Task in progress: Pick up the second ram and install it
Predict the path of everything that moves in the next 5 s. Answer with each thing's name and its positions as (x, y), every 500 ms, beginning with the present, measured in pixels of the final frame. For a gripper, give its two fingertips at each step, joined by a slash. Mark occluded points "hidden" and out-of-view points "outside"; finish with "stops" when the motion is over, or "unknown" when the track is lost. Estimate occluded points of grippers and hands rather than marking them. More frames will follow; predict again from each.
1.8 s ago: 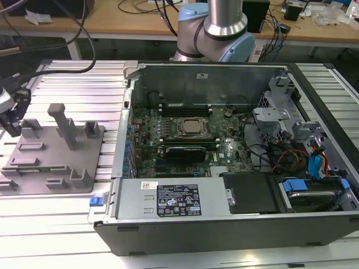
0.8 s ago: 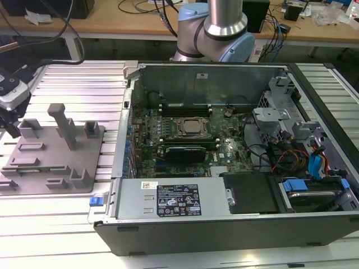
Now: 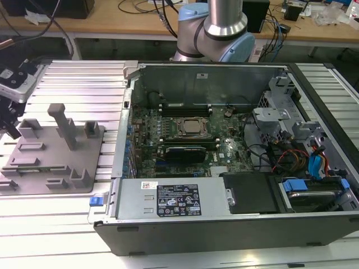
gripper: (14, 147)/(14, 147) (14, 147)/(14, 147) (14, 148)/(14, 148) (13, 149)/(13, 149) (13, 150)/(13, 150) (15, 154)/(15, 154) (16, 161)/(16, 161) (18, 164)/(18, 164) (21, 167)/(21, 167) (22, 169)/(22, 169) (23, 166)/(21, 172)

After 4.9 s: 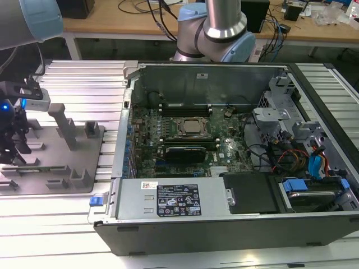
gripper: (23, 167)/(21, 172) (25, 162)/(19, 177) (27, 165)/(21, 179) (30, 169)/(24, 184) (29, 172)/(24, 187) (29, 174)/(25, 185) (28, 178)/(26, 182) (27, 177)/(26, 181) stops

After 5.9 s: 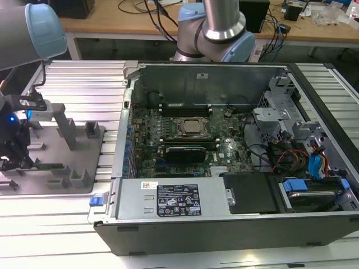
green RAM stick: (31, 167) (28, 162) (24, 157) (18, 149) (13, 141) (7, 133) (2, 125) (2, 118) (1, 110) (0, 103) (0, 96)
gripper: (26, 177)/(26, 177) (22, 172)/(22, 172) (17, 167)/(17, 167) (7, 155)/(7, 155) (2, 149)/(2, 149) outside outside outside outside outside outside

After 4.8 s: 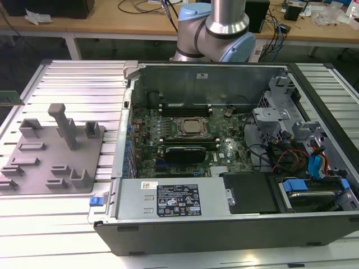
green RAM stick: (0, 98) (0, 94) (0, 90) (0, 89) (0, 89) (3, 89) (9, 89) (20, 89) (31, 89) (49, 89) (68, 89)
gripper: outside outside outside outside outside outside (1, 97)/(1, 97) (13, 97)/(13, 97) (24, 97)/(24, 97) (41, 97)/(41, 97) (58, 96)/(58, 96)

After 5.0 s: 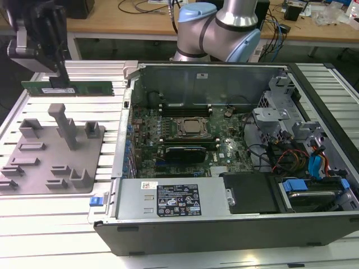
green RAM stick: (68, 89) (89, 89) (110, 89) (131, 89) (151, 89) (162, 90) (172, 92) (181, 93) (183, 95) (185, 97) (186, 99)
gripper: (58, 96)/(58, 96) (72, 96)/(72, 96) (94, 96)/(94, 96) (125, 95)/(125, 95) (143, 95)/(143, 95) (164, 95)/(164, 95) (173, 95)/(173, 95) (175, 99)/(175, 99) (178, 106)/(178, 106) stops

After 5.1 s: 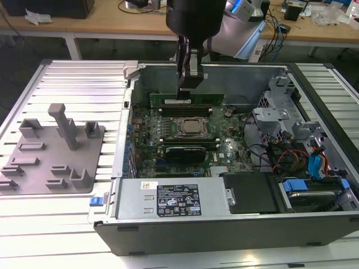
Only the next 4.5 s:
green RAM stick: (187, 100) (188, 101) (187, 102) (186, 104) (186, 109) (186, 111) stops
gripper: (181, 105)/(181, 105) (182, 106)/(182, 106) (181, 107)/(181, 107) (181, 109)/(181, 109) (180, 114)/(180, 114) (180, 116)/(180, 116) stops

